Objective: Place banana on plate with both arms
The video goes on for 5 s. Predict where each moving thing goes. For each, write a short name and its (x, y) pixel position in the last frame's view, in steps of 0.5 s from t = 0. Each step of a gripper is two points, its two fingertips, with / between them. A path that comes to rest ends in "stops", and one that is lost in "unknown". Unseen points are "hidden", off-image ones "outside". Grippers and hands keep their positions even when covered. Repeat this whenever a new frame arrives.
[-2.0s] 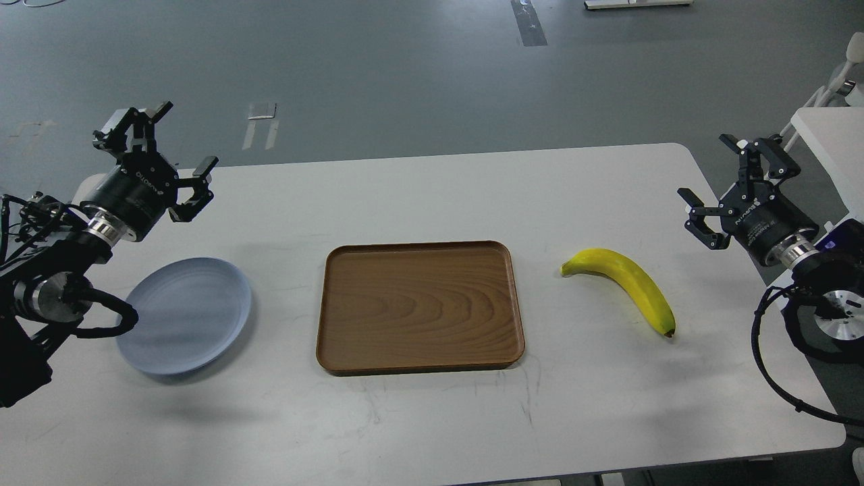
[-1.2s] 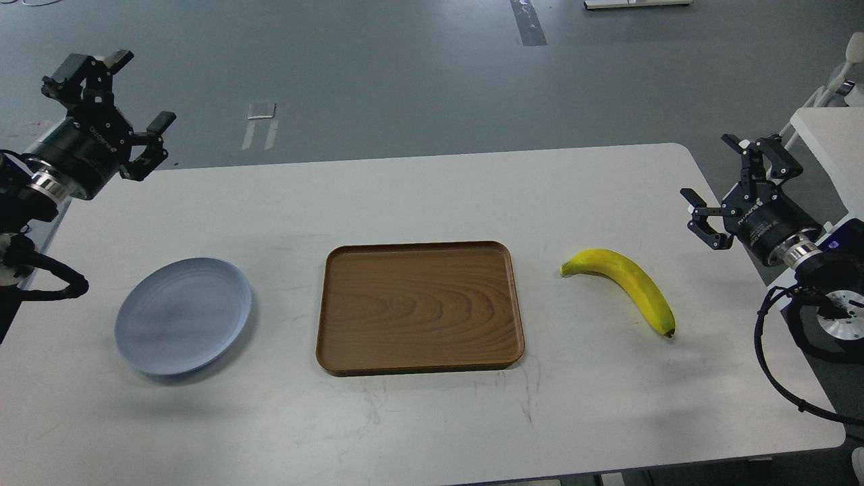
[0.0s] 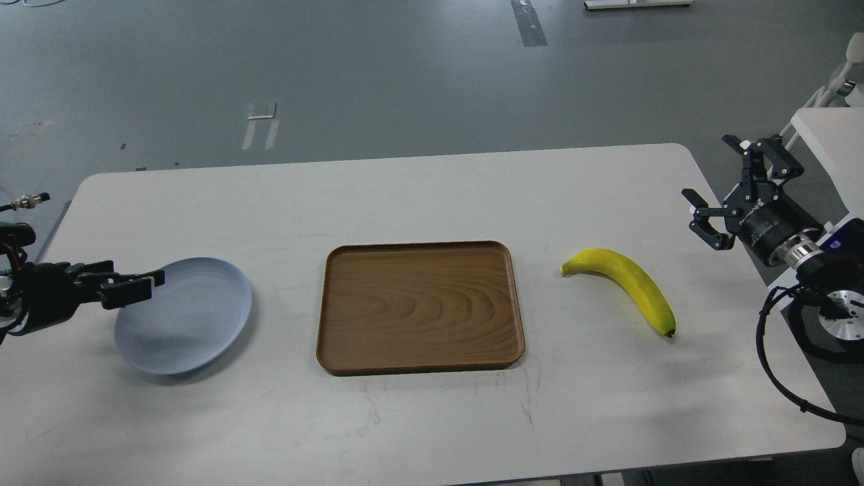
light blue plate: (184, 316) (184, 316) (183, 317) (177, 322) (195, 287) (312, 257) (421, 276) (433, 295) (437, 302) stops
robot's left gripper: (165, 279)/(118, 271) (147, 306)/(100, 304) (142, 316)/(104, 316) (128, 315)/(128, 315) (142, 279)/(142, 279) (266, 215)/(266, 215) (389, 236)/(389, 236) (397, 255)/(395, 254) (412, 250)/(375, 241) (261, 101)/(274, 151) (145, 147)/(182, 193)
robot's right gripper: (734, 140)/(693, 190) (732, 141)/(691, 190) (733, 140)/(692, 190) (732, 143)/(691, 192) (732, 145)/(691, 194) (737, 139)/(696, 189) (768, 137)/(726, 186) (782, 137)/(739, 187) (782, 137)/(739, 187) (781, 137)/(738, 187) (740, 148)/(718, 200)

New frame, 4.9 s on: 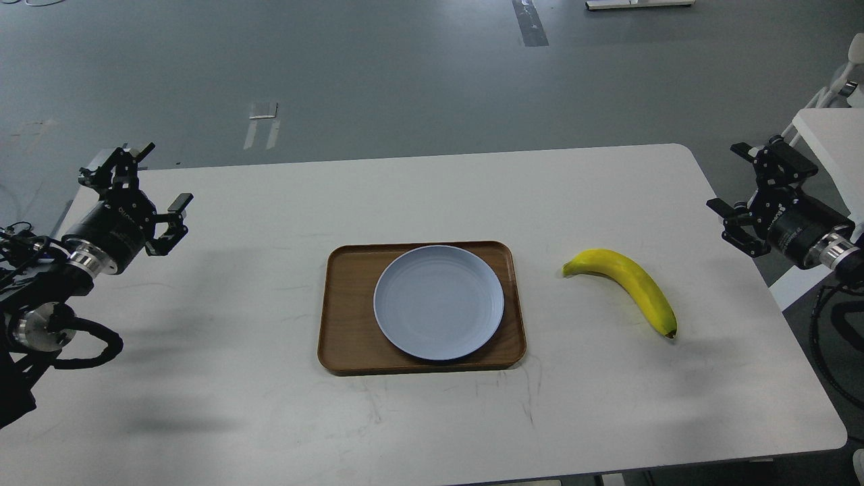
yellow banana: (626, 282) (626, 282) (626, 282) (626, 282) (626, 274) (545, 228) (480, 261) (449, 275) (437, 290) stops
robot's left gripper: (146, 148)/(184, 193) (145, 142)/(184, 188) (146, 143)/(185, 189) (143, 143)/(182, 188) (140, 142)/(179, 188) (136, 139)/(177, 184) (125, 133)/(168, 178) (124, 132)/(167, 178) (122, 130)/(165, 176) (121, 128)/(164, 174) (155, 133)/(196, 178)
robot's right gripper: (748, 146)/(720, 198) (650, 197)/(680, 215) (631, 266)/(672, 258) (620, 283)/(639, 276) (634, 287)/(634, 287) (557, 232)/(558, 231) (489, 270)/(490, 269) (459, 286)/(466, 280) (438, 297)/(471, 269) (441, 179)/(479, 180) (611, 111)/(594, 161)

